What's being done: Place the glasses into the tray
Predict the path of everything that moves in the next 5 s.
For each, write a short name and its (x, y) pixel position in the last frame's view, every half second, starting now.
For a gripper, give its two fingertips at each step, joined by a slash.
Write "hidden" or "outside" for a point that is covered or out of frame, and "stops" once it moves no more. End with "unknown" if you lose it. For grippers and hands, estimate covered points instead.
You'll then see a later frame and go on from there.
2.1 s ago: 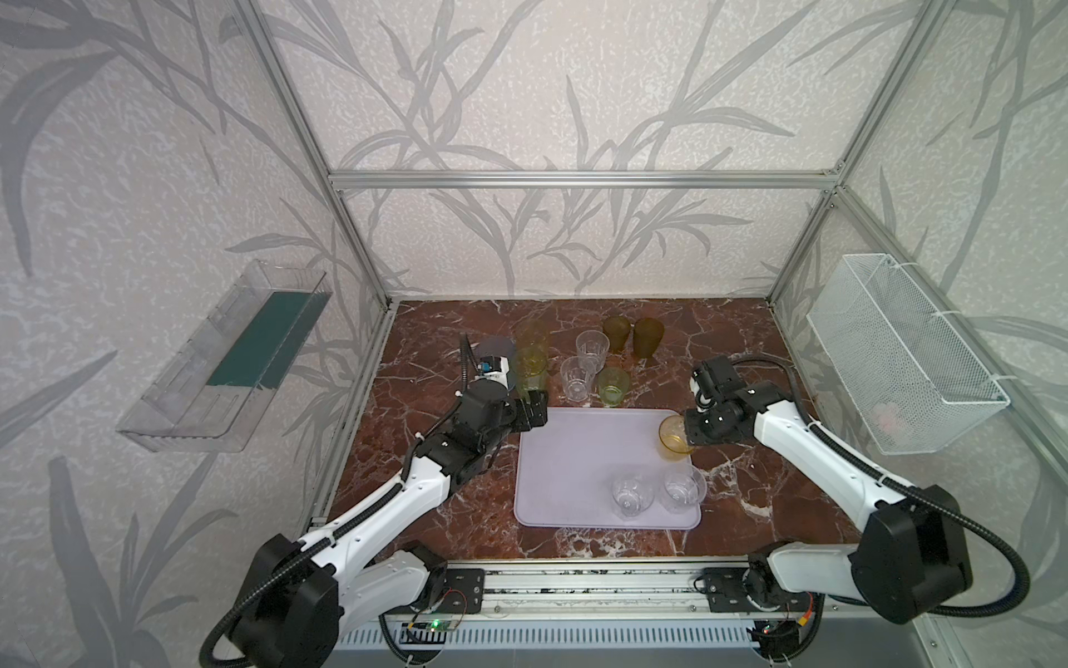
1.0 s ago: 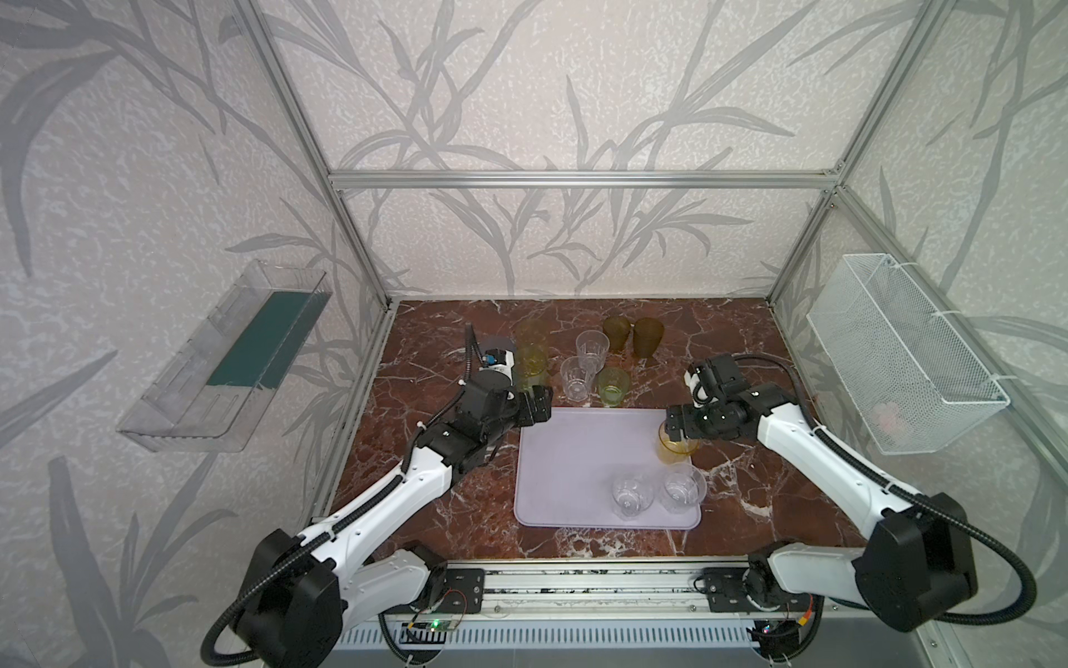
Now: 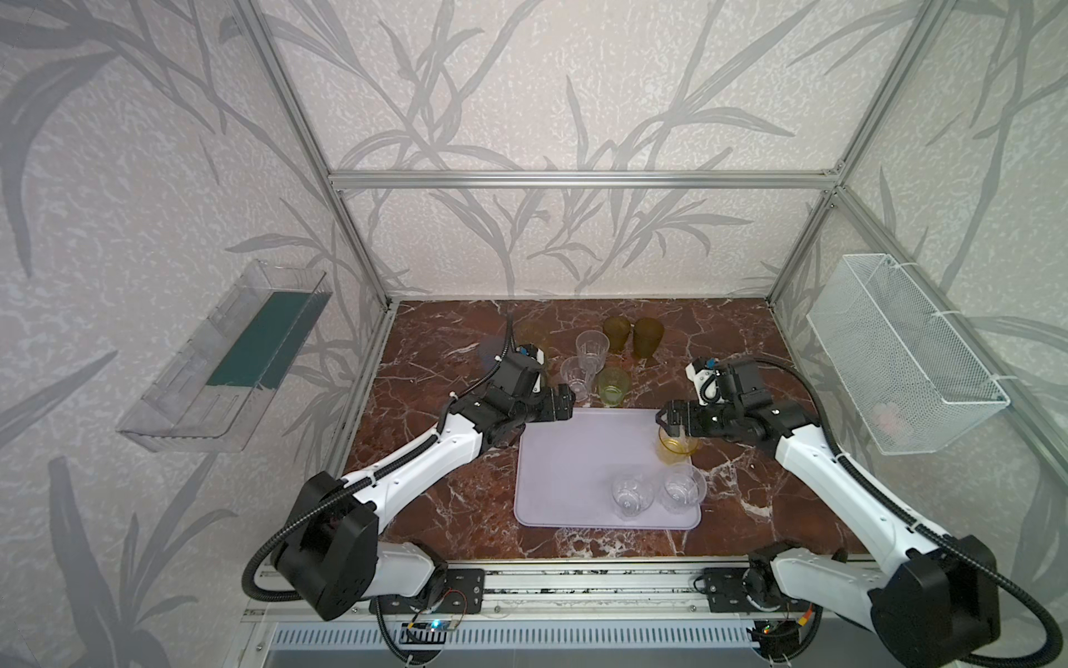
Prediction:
short green glass: (612, 386) (612, 386) (612, 386) (612, 386) (612, 386) (612, 386) (612, 386) (613, 386) (614, 384) (622, 388) (633, 393)
robot's left gripper: (536, 400)/(575, 398) (539, 398)/(578, 396) (540, 393)/(579, 391) (540, 393)/(579, 391) (538, 397)/(576, 394) (535, 397)/(574, 395) (532, 397)/(571, 395) (531, 398)/(571, 396) (530, 399)/(570, 398) (524, 405)/(563, 404) (519, 417)/(557, 419)
robot's right gripper: (656, 419)/(693, 420) (647, 408)/(682, 411) (635, 390)/(666, 395) (615, 381)/(642, 385) (614, 379)/(636, 380) (618, 379)/(631, 379) (627, 380)/(632, 380) (626, 379)/(631, 379) (629, 380)/(631, 380) (633, 383)/(635, 383) (647, 385)/(649, 385)

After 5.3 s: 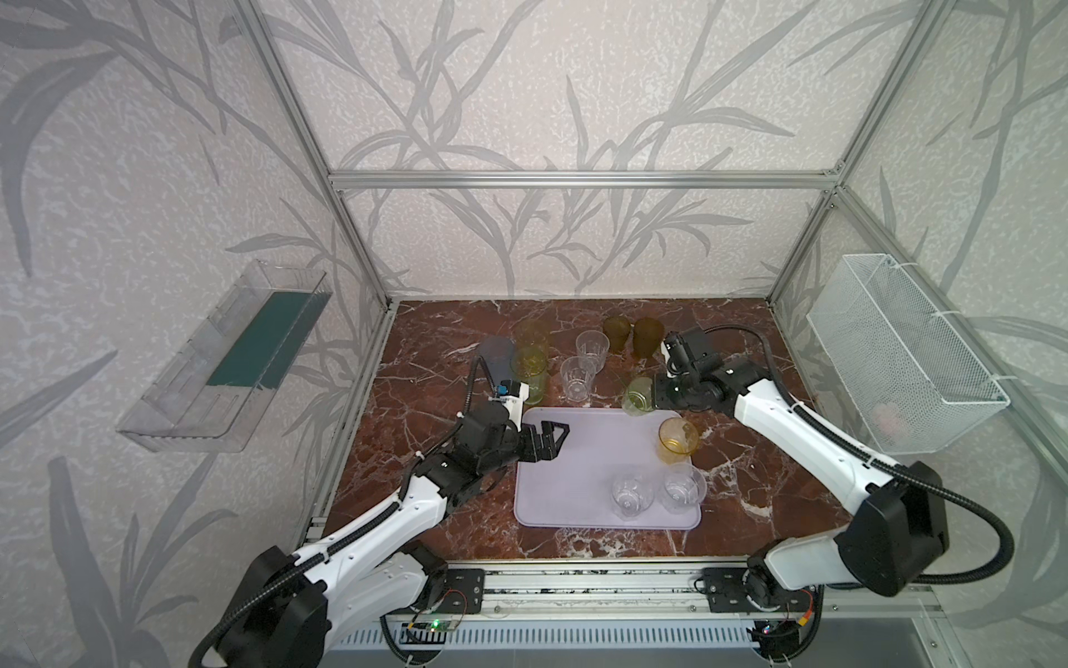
short green glass: (639, 396) (649, 406) (647, 410) (637, 411) (627, 419) (628, 429) (633, 438) stops
robot's left gripper: (535, 428)/(568, 429) (536, 423)/(569, 425) (529, 416)/(563, 420) (534, 416)/(566, 420) (539, 415)/(571, 416) (533, 410)/(566, 410) (532, 413)/(565, 412) (531, 416)/(565, 415) (524, 409)/(560, 407) (536, 386)/(575, 384) (547, 388)/(586, 387)
robot's right gripper: (657, 395)/(659, 395) (666, 407)/(669, 407) (664, 412)/(667, 412) (651, 408)/(653, 408) (641, 414)/(643, 413) (644, 427)/(646, 427) (648, 436)/(650, 436) (640, 439)/(650, 436) (616, 430)/(657, 422) (628, 426)/(667, 426) (645, 393)/(678, 403)

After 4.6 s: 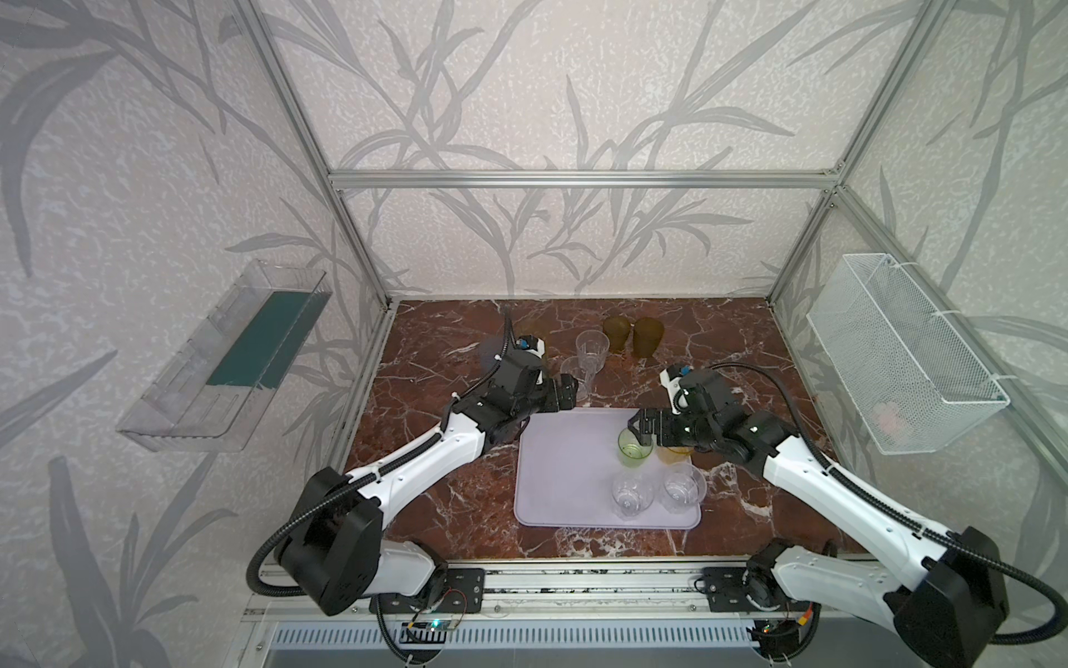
tall brown glass: (646, 337) (646, 337) (646, 337) (646, 337) (646, 338) (646, 339) (650, 344) (660, 350) (672, 378) (669, 397) (634, 413)
robot's left gripper: (538, 386)/(577, 384) (552, 386)/(590, 387) (560, 388)/(600, 398) (551, 391)/(592, 403) (545, 392)/(586, 405) (544, 394)/(585, 406) (545, 394)/(586, 406) (544, 398)/(584, 410) (540, 401)/(581, 411) (536, 406)/(577, 413) (521, 422)/(562, 426)
robot's right gripper: (629, 425)/(667, 426) (647, 379)/(679, 392) (645, 335)/(672, 343) (651, 335)/(665, 337) (656, 328)/(667, 330) (657, 334)/(665, 336) (661, 338)/(663, 338) (675, 350)/(677, 350) (691, 385)/(693, 385) (685, 399)/(687, 399) (649, 406)/(652, 406)

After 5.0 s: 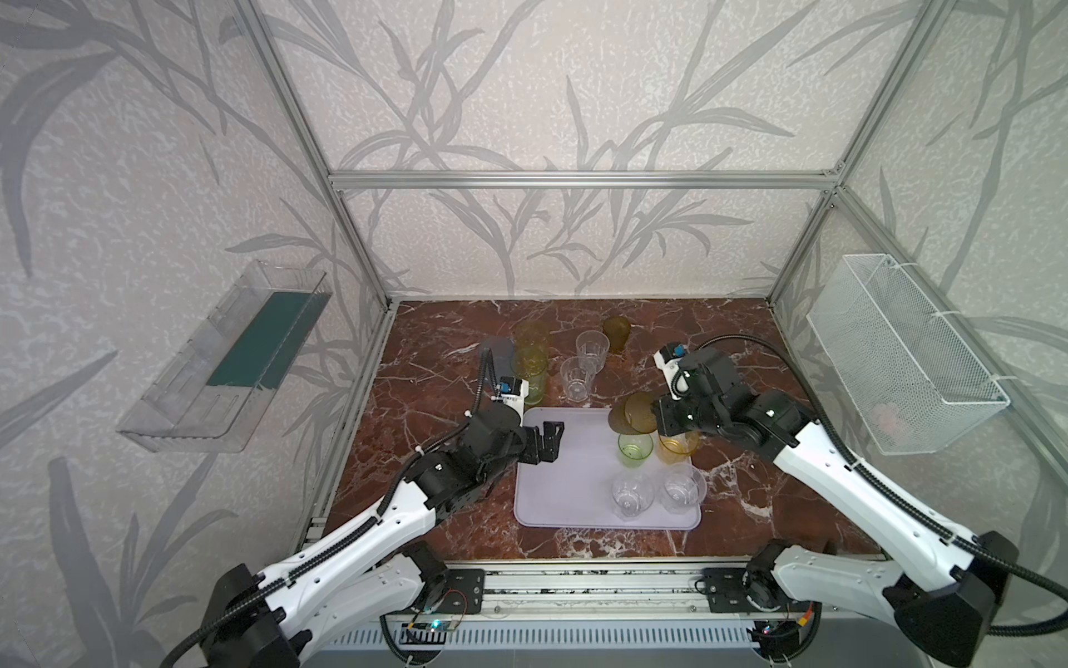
tall brown glass: (636, 412) (611, 423) (604, 434) (598, 451) (590, 471) (586, 482) (587, 489) stops
robot's left gripper: (521, 421)/(563, 426) (520, 427)/(559, 430) (515, 434)/(553, 435) (512, 434)/(550, 433) (510, 437)/(548, 436) (508, 438)/(545, 436) (507, 438)/(545, 436) (506, 440)/(544, 438) (505, 439)/(543, 436) (504, 438)/(542, 435) (513, 419)/(552, 416)
robot's right gripper: (652, 407)/(654, 406) (624, 414)/(626, 413) (615, 429)/(617, 428) (610, 442)/(612, 441) (602, 461)/(604, 460) (598, 472)/(600, 470) (601, 480)/(603, 479) (600, 487)/(602, 485) (581, 498)/(609, 476) (567, 481)/(606, 453) (601, 424)/(639, 412)

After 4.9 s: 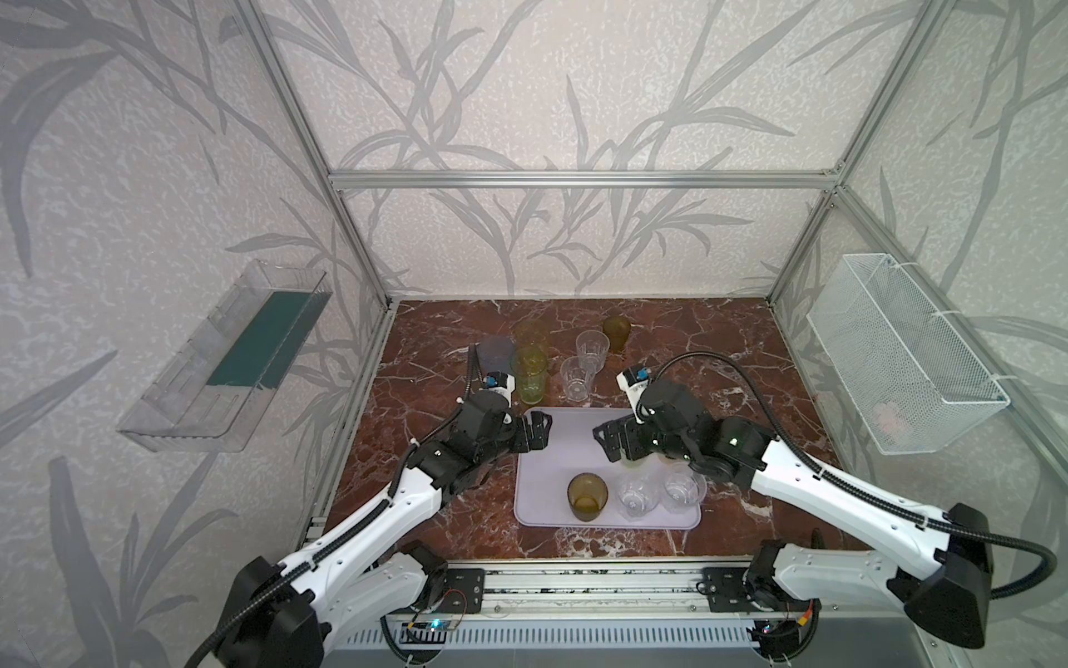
robot's left gripper: (511, 422)/(550, 419) (525, 412)/(563, 409) (528, 408)/(565, 404) (513, 408)/(552, 405) (496, 413)/(538, 413) stops
robot's right gripper: (596, 431)/(635, 417) (615, 395)/(651, 393) (606, 366)/(641, 368) (600, 332)/(636, 333) (611, 333)/(631, 334) (621, 327)/(635, 329) (625, 331)/(635, 333) (625, 333)/(633, 335) (623, 331)/(633, 334) (620, 330)/(631, 334) (617, 325)/(631, 331)

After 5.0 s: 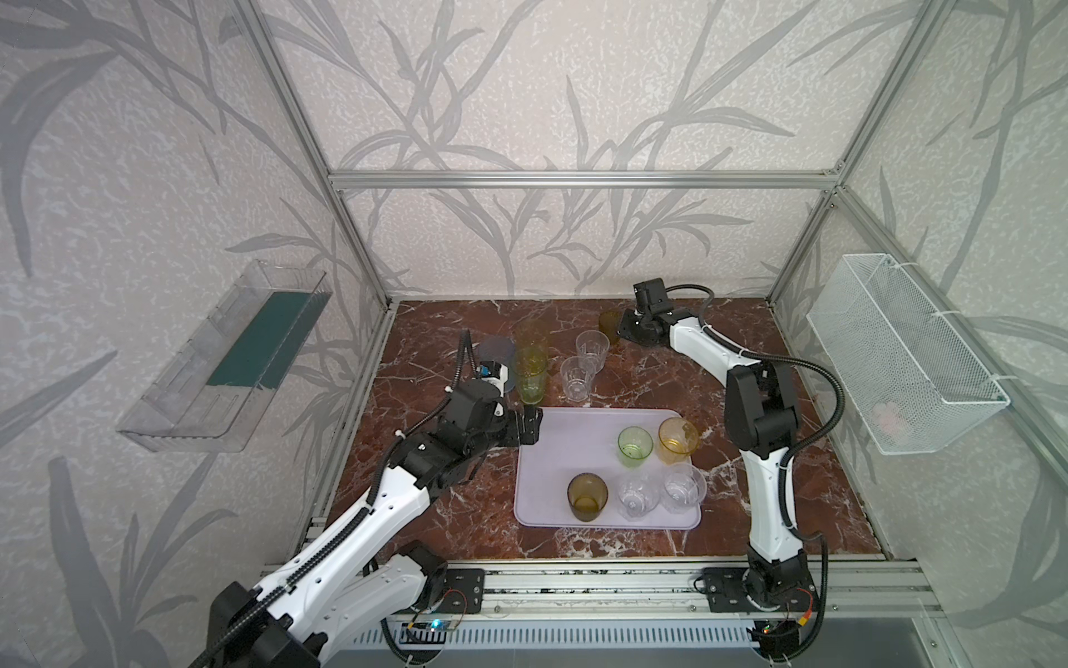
short brown glass: (612, 326) (612, 326) (612, 328) (613, 329) (614, 329) (616, 330) (622, 335) (638, 341) (648, 349) (650, 376) (632, 409)
robot's right gripper: (617, 326)/(631, 331) (618, 309)/(631, 315) (621, 322)/(631, 326) (624, 323)/(630, 324) (626, 325)/(629, 326) (629, 324)/(631, 325) (638, 334)/(640, 335) (655, 341)/(657, 341) (664, 352)/(666, 353) (668, 377)/(671, 377) (641, 411)/(643, 410)

